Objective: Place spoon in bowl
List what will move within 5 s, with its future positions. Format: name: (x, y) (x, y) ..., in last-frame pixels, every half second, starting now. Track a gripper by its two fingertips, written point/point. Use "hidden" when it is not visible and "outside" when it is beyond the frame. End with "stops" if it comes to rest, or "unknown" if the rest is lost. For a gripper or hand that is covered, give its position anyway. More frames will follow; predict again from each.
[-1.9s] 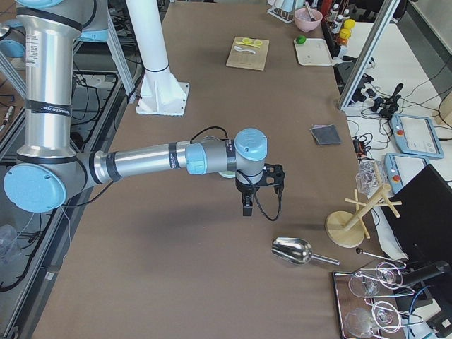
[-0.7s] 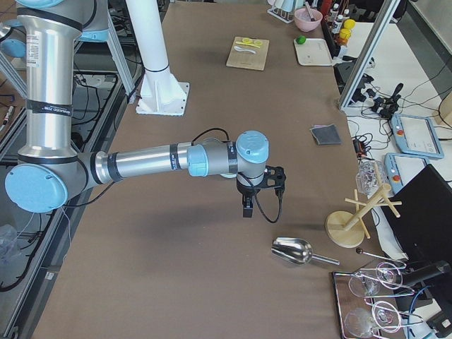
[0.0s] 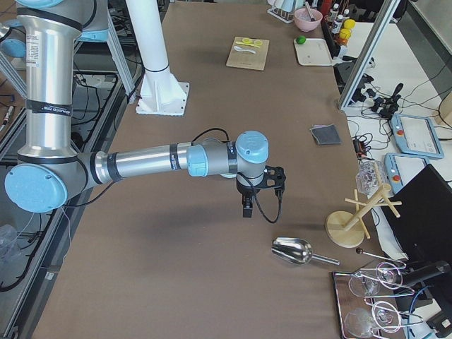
mint green bowl: (229, 167) (229, 167) (229, 167) (229, 167) (229, 167) hidden hidden hidden hidden hidden (242, 101)
robot's left gripper: outside outside outside (261, 3)/(259, 8) (261, 15)/(258, 20) (261, 18)/(258, 22) (260, 20)/(257, 24) (260, 20)/(257, 24) (261, 21)/(258, 26) (260, 40)/(257, 45) (259, 46)/(255, 52)
robot's right gripper: (247, 190)/(247, 213) (248, 190)/(247, 213) (249, 184)/(249, 207) (251, 162)/(254, 182) (241, 157)/(246, 175) (236, 165)/(241, 182) (234, 172)/(237, 185) (235, 174)/(235, 175) (237, 149)/(237, 150) (244, 123)/(244, 124) (243, 107)/(243, 108)

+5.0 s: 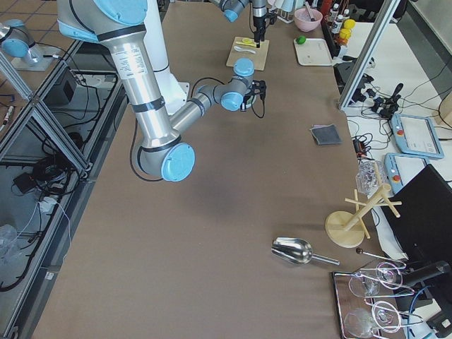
mint green bowl: (242, 101) (244, 99) (247, 96) (250, 95) stops
white spoon: (244, 49) (244, 49) (244, 49) (244, 49) (244, 49) (244, 49) (244, 49) (244, 49) (244, 49) (246, 53) (248, 58)
robot's left gripper: (259, 46)/(255, 52) (260, 48)/(256, 54) (260, 48)/(255, 54) (259, 49)/(255, 55) (256, 48)/(253, 54) (252, 50)/(249, 57) (247, 49)/(245, 55) (246, 52)/(244, 57) (245, 55)/(244, 56) (245, 54)/(245, 55) (252, 57)/(251, 58)
robot's right gripper: (243, 108)/(243, 108) (245, 105)/(245, 106) (249, 102)/(249, 102) (252, 102)/(252, 103) (251, 94)/(251, 103) (254, 85)/(255, 99) (257, 86)/(258, 100) (257, 87)/(258, 101) (259, 91)/(261, 105) (270, 122)/(272, 138) (269, 162)/(272, 182)

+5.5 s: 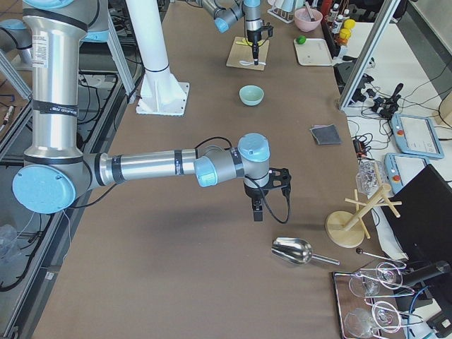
white spoon: (251, 63) (252, 75) (252, 88) (254, 94) (258, 95) stops
robot's left gripper: (254, 67)/(254, 68) (259, 82)/(259, 83) (259, 91)/(259, 92) (255, 91)/(255, 94) (264, 62)/(263, 70) (276, 24)/(273, 32) outside outside outside outside outside
robot's right gripper: (258, 196)/(259, 218) (251, 202)/(249, 226) (250, 203)/(247, 226) (249, 202)/(246, 226) (246, 202)/(242, 226) (241, 205)/(238, 229) (238, 208)/(236, 233) (238, 207)/(236, 232) (236, 208)/(234, 233) (234, 210)/(231, 235) (234, 211)/(231, 235)

